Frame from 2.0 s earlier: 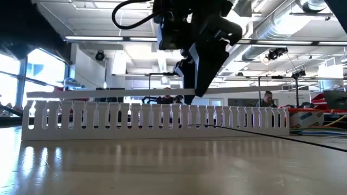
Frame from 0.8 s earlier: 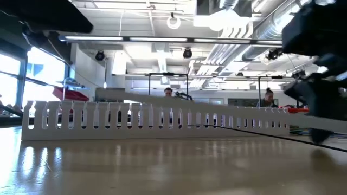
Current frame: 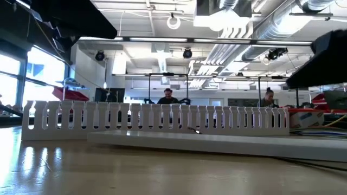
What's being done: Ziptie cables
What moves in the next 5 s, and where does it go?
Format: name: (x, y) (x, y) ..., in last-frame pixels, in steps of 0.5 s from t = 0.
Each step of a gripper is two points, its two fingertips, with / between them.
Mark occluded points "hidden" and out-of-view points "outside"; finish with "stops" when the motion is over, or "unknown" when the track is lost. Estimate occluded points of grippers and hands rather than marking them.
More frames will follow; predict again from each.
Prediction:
long grey duct cover: (222, 145) (222, 145) (223, 144) (211, 102) (179, 48) (152, 66) (144, 74) (149, 75) (153, 76) (156, 76) (158, 76)
black zip tie: (269, 156) (269, 156) (269, 154) (269, 146) (268, 138) stops
robot's left gripper: (115, 35)/(115, 35) (115, 32)/(115, 32) (116, 32)/(116, 32) (120, 8)/(120, 8) (90, 4)/(90, 4) (57, 32)/(57, 32) (57, 40)/(57, 40) (59, 45)/(59, 45) (59, 46)/(59, 46) (71, 74)/(71, 74) (73, 66)/(73, 66)
robot's right gripper: outside/(288, 84) (269, 142)/(241, 122) (279, 181)/(264, 166) (272, 96)/(247, 98) (166, 54)/(160, 61) (149, 78)/(143, 83) (154, 82)/(150, 86) (157, 72)/(154, 78) (157, 74)/(154, 80) (156, 79)/(153, 83) (159, 78)/(156, 81)

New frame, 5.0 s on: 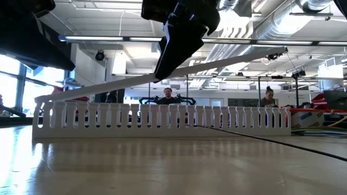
long grey duct cover: (158, 76) (159, 83) (159, 91) (160, 99) (155, 101) (150, 104) (145, 106) (139, 106) (135, 105) (129, 105) (141, 106)
grey slotted cable duct: (161, 121) (161, 121) (160, 121) (160, 121) (155, 121) (149, 120) (143, 120) (137, 121) (133, 121) (128, 121) (140, 121)
black zip tie: (268, 140) (268, 140) (267, 139) (267, 139) (266, 139) (264, 138) stops
bundle of coloured cables: (316, 131) (315, 131) (314, 131) (314, 131) (309, 130) (305, 130) (301, 130) (296, 129) (295, 129) (295, 129) (298, 129)
robot's left gripper: (73, 66)/(73, 66) (75, 69)/(75, 69) (78, 95)/(78, 95) (76, 99)/(76, 99) (91, 85)/(91, 85) (111, 91)/(111, 91) (110, 105)/(110, 105) (123, 116)/(123, 116) (118, 118)/(118, 118) (116, 117)/(116, 117) (121, 116)/(121, 116)
robot's right gripper: (159, 78)/(156, 81) (160, 78)/(157, 81) (161, 79)/(158, 82) (162, 100)/(158, 100) (156, 100)/(153, 100) (153, 99)/(150, 99) (152, 112)/(148, 112) (148, 111)/(143, 112) (181, 70)/(174, 75) (201, 48)/(203, 49) (225, 103)/(225, 103)

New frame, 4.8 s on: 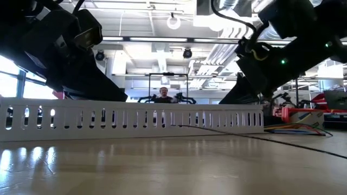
long grey duct cover: (129, 105) (159, 107) (162, 107) (164, 107) (172, 108) (181, 108) stops
grey slotted cable duct: (128, 121) (158, 120) (162, 120) (165, 120) (173, 120) (181, 120) stops
black zip tie: (259, 138) (266, 135) (267, 135) (268, 135) (213, 143) (185, 147) stops
bundle of coloured cables: (294, 129) (303, 129) (305, 129) (307, 129) (310, 130) (314, 130) stops
robot's left gripper: (117, 116)/(117, 116) (137, 117)/(137, 117) (148, 97)/(148, 97) (105, 89)/(105, 89) (99, 114)/(99, 114) (115, 62)/(115, 62) (103, 59)/(103, 59) (102, 73)/(102, 73) (86, 37)/(86, 37) (81, 49)/(81, 49) (86, 55)/(86, 55)
robot's right gripper: (222, 110)/(222, 110) (226, 88)/(226, 88) (240, 77)/(240, 77) (249, 112)/(249, 112) (252, 114)/(252, 114) (255, 68)/(255, 68) (289, 64)/(289, 64) (287, 44)/(287, 44) (285, 49)/(285, 49) (294, 43)/(294, 43) (281, 44)/(281, 44)

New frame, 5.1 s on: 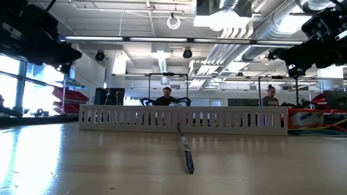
robot's left gripper: (82, 54)/(82, 54) (79, 55)/(79, 55) (79, 55)/(79, 55) (79, 56)/(79, 56) (79, 56)/(79, 56) (83, 41)/(83, 41) (85, 43)/(85, 43) (87, 45)/(87, 45) stops
robot's right gripper: (279, 54)/(279, 54) (277, 57)/(277, 57) (276, 41)/(276, 41) (275, 46)/(275, 46) (274, 47)/(274, 47) stops

